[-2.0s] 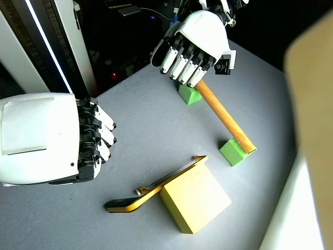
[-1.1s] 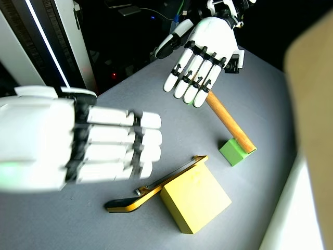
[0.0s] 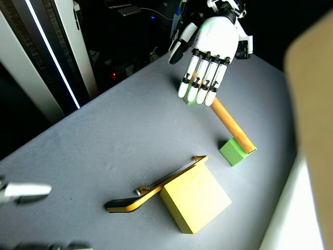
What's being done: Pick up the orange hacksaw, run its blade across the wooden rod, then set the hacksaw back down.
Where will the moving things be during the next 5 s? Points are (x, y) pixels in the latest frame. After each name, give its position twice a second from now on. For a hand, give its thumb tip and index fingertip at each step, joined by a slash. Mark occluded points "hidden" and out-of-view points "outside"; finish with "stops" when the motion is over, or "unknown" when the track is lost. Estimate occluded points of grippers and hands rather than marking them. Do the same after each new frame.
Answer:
left robot hand: (51, 190)/(92, 249) (72, 179)/(112, 230) (71, 204)/(113, 249) (89, 201)/(131, 242) (112, 191)/(152, 227) (128, 184)/(166, 220) (132, 181)/(170, 213) (135, 181)/(172, 214) (132, 183)/(171, 213) (130, 185)/(169, 213) (136, 184)/(174, 210)
right robot hand: (171, 63)/(181, 96) (174, 61)/(183, 93) (172, 60)/(178, 91) (174, 59)/(180, 90) (180, 58)/(188, 90) (184, 57)/(196, 89) (184, 56)/(197, 88) (183, 55)/(196, 86) (185, 55)/(198, 86) stops

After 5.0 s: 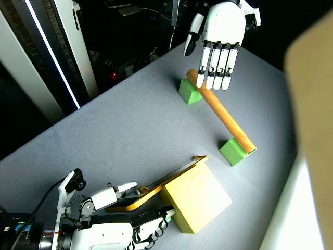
orange hacksaw with black handle: (154, 187) (154, 187) (152, 186) (146, 176) (129, 178) (129, 173) (142, 161) (172, 139) (187, 128) (191, 129) (194, 129)
left robot hand: (136, 184)/(174, 210) (138, 187)/(172, 208) (141, 194)/(163, 202) (140, 183)/(154, 182) (121, 183)/(137, 181) (110, 174)/(129, 176) (117, 160)/(136, 165) (148, 138)/(166, 142) (168, 128)/(185, 131) (175, 129)/(190, 131) (181, 130)/(195, 132)
right robot hand: (186, 55)/(199, 86) (185, 55)/(198, 87) (186, 53)/(197, 84) (186, 50)/(195, 81) (181, 49)/(190, 81) stops

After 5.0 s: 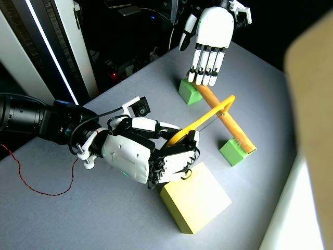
orange hacksaw with black handle: (194, 129) (204, 122) (214, 115) (221, 110) (215, 113) (201, 119) (181, 129) (161, 139) (150, 144) (138, 149) (144, 145)
left robot hand: (181, 130)/(195, 132) (191, 124)/(204, 126) (201, 119)/(214, 121) (208, 115)/(220, 117) (201, 118)/(213, 120) (185, 123)/(197, 126) (163, 129)/(176, 133) (141, 134)/(155, 140) (129, 141)/(140, 147) (118, 148)/(125, 154) (126, 146)/(133, 153)
right robot hand: (181, 50)/(190, 81) (181, 50)/(191, 81) (181, 50)/(191, 81) (181, 50)/(190, 82) (181, 50)/(190, 82) (181, 50)/(191, 82) (181, 50)/(191, 82) (182, 51)/(191, 82) (181, 51)/(191, 82) (181, 51)/(190, 82) (173, 56)/(184, 87)

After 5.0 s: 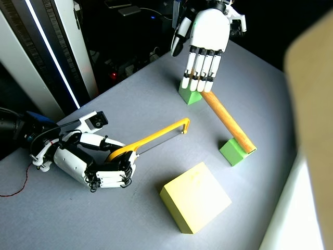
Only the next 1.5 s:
left robot hand: (126, 146)/(133, 153) (121, 129)/(140, 172) (120, 100)/(156, 161) (118, 71)/(161, 110)
right robot hand: (173, 56)/(184, 87) (164, 55)/(173, 87) (160, 52)/(166, 83) (161, 51)/(165, 80)

